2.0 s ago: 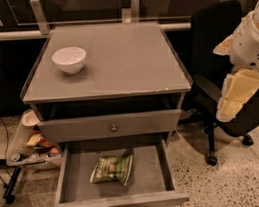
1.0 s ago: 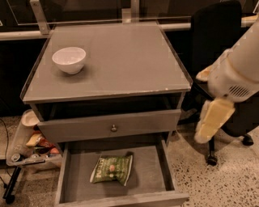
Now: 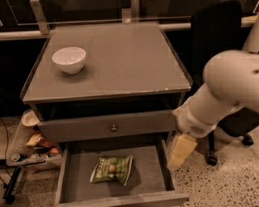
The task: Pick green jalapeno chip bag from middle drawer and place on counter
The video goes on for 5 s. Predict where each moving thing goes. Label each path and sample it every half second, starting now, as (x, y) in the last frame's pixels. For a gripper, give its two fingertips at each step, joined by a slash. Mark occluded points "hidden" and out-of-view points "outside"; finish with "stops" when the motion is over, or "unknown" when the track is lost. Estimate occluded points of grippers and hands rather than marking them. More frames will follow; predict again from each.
robot gripper: (172, 167)/(173, 113) (155, 179)/(160, 130) (147, 182)/(154, 137) (136, 183)/(143, 140) (123, 185)/(132, 147) (122, 184)/(131, 146) (117, 181)/(127, 145) (115, 182)/(125, 147) (112, 182)/(123, 149) (108, 184)/(119, 151) (104, 186)/(115, 153)

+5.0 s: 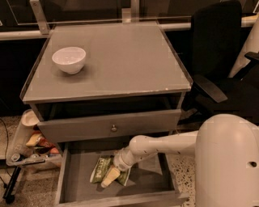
green jalapeno chip bag: (112, 169) (111, 169) (110, 167) (109, 168) (109, 168) (109, 169) (109, 171) (112, 170) (115, 169) (119, 165) (121, 155)
robot gripper: (104, 186)/(115, 153) (103, 187)/(115, 154) (103, 192)/(115, 158) (104, 186)/(114, 161) (106, 179)/(112, 164) (107, 175)/(111, 167) (107, 177)/(112, 168) (111, 177)/(115, 167) (114, 176)/(119, 167) (119, 173)/(123, 163) (121, 164)/(125, 154)

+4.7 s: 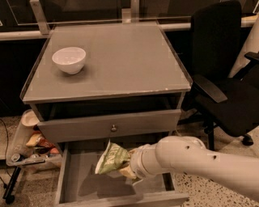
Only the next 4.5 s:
green jalapeno chip bag: (120, 162) (121, 152) (126, 135) (132, 114) (136, 93) (133, 77) (131, 67) (129, 62) (128, 66) (127, 73)
robot gripper: (121, 170)/(125, 160) (121, 161)/(125, 150) (126, 144)/(130, 133) (132, 123)/(137, 112) (134, 101)/(138, 91) (132, 84)/(136, 75) (129, 74)/(134, 65) (127, 69)/(132, 60) (124, 74)/(132, 57) (120, 82)/(133, 53)

